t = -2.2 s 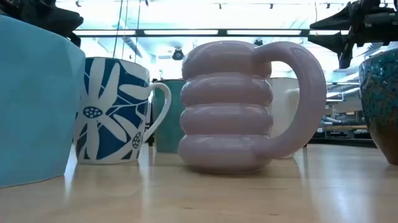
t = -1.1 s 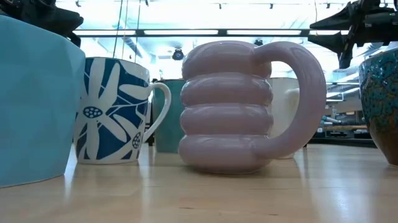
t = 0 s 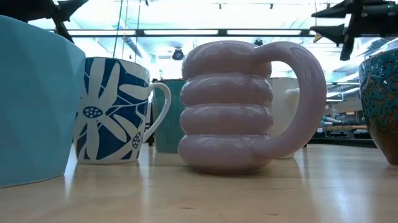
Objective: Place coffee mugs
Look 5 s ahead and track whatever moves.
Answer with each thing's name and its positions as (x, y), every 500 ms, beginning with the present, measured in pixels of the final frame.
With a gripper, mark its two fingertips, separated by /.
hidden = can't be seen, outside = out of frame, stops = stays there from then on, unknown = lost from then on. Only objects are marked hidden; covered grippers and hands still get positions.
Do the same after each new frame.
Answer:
robot's left gripper: outside (92, 6)/(92, 4) (88, 5)/(88, 3) outside outside outside outside outside outside outside outside
robot's right gripper: (312, 15)/(310, 27) outside/(323, 3) outside/(318, 1) outside outside/(262, 9) outside/(244, 16) (193, 5)/(194, 23) (162, 33)/(164, 49) (171, 64)/(169, 73) (185, 86)/(181, 91) (185, 99)/(181, 101)

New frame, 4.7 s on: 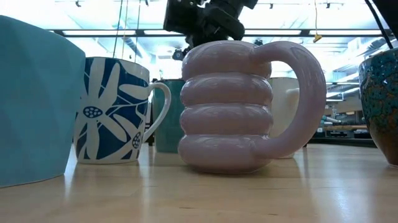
dark green mug: (183, 116) (185, 116) (186, 116) (190, 116) (191, 93) (202, 58) (218, 43) (232, 48) (240, 54) hidden hidden
robot's left gripper: outside outside outside outside outside outside outside outside (138, 2)/outside (162, 24)/(164, 19) (170, 29)/(172, 24)
robot's right gripper: (185, 91)/(180, 94) (181, 97)/(178, 99) (182, 99)/(180, 99) (187, 98)/(186, 99) (190, 82)/(188, 83) (202, 33)/(201, 35) (222, 29)/(221, 30) (233, 38)/(232, 39) (244, 51)/(244, 52) (253, 61)/(253, 61) (255, 61)/(254, 62)

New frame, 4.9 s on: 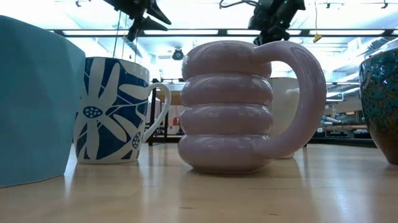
dark green mug: hidden hidden (259, 75) (264, 76) stops
robot's left gripper: (169, 29)/(172, 24) (171, 27)/(173, 21) (171, 26)/(173, 20) (171, 25)/(173, 19) (172, 24)/(173, 18) (172, 23)/(173, 17) (172, 23)/(173, 17) (171, 24)/(173, 18) (172, 22)/(174, 16) (172, 23)/(174, 18) (176, 16)/(177, 10)
robot's right gripper: (254, 61)/(254, 61) (258, 72)/(257, 72) (263, 66)/(262, 66) (269, 63)/(268, 63) (271, 62)/(269, 64) (274, 66)/(272, 67) (275, 67)/(273, 68) (273, 67)/(271, 68) (270, 62)/(269, 62) (249, 28)/(250, 30) (240, 7)/(239, 13)

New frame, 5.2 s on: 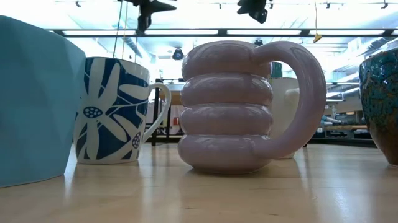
yellow mug: hidden hidden hidden hidden hidden hidden hidden (135, 42) (154, 52) (174, 61) (189, 69)
robot's left gripper: (177, 6)/outside (131, 12)/(131, 2) (112, 54)/(115, 47) (111, 88)/(117, 82) (107, 107)/(110, 105) (104, 107)/(104, 107) (91, 59)/(91, 59) (132, 17)/(132, 17) (173, 36)/(173, 36) (198, 53)/(197, 53) (181, 59)/(181, 59)
robot's right gripper: (238, 2)/(237, 10) (266, 3)/(266, 12) outside/(276, 1) outside outside outside outside outside outside outside outside

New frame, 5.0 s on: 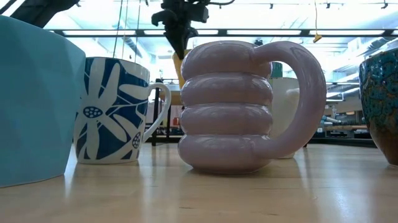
robot's left gripper: (181, 59)/(181, 59) (180, 59)/(179, 59) (180, 60)/(179, 59) (181, 60)/(180, 59) (187, 63)/(185, 62) (191, 52)/(190, 51) outside outside outside outside (140, 6)/outside
robot's right gripper: outside outside outside outside outside outside outside outside outside (200, 12)/(201, 18) (192, 28)/(194, 33)

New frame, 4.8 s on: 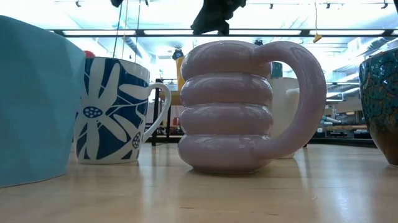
robot's left gripper: outside (136, 23)/(136, 16) (134, 28)/(136, 21) (134, 29)/(136, 22) (134, 29)/(136, 22) (134, 29)/(136, 22) (134, 29)/(136, 22) (139, 28)/(141, 21) (142, 32)/(144, 25) stops
robot's right gripper: (191, 26)/(193, 32) (188, 33)/(190, 37) (188, 47)/(188, 50) (191, 55)/(192, 58) (195, 59)/(196, 61) (202, 64)/(203, 65) (205, 59)/(206, 61) (201, 55)/(202, 57) (203, 57)/(204, 59) (205, 63)/(206, 64) (213, 68)/(213, 69)

